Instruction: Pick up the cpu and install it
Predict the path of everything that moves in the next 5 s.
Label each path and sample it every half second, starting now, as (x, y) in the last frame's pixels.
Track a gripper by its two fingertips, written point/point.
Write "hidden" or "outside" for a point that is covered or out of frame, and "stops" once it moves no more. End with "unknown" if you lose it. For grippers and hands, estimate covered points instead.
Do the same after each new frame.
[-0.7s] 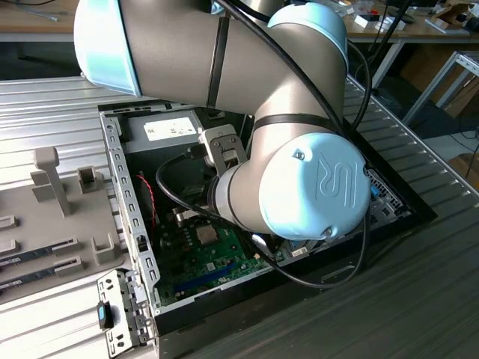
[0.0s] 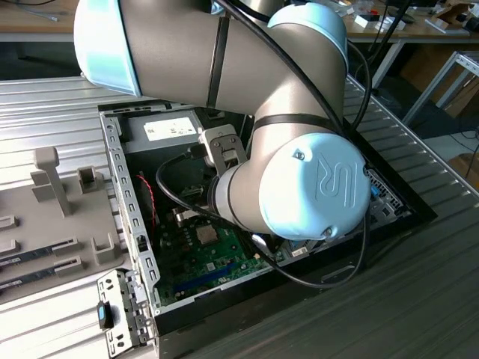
gripper: (218, 198)/(188, 209) (217, 197)/(188, 208) (218, 198)/(189, 208) (216, 202)/(192, 210) (205, 200)/(197, 202) (205, 203)/(204, 203) (209, 199)/(208, 199) (215, 195)/(214, 196) (214, 190)/(214, 191) (212, 189)/(212, 189) (212, 187)/(212, 187)

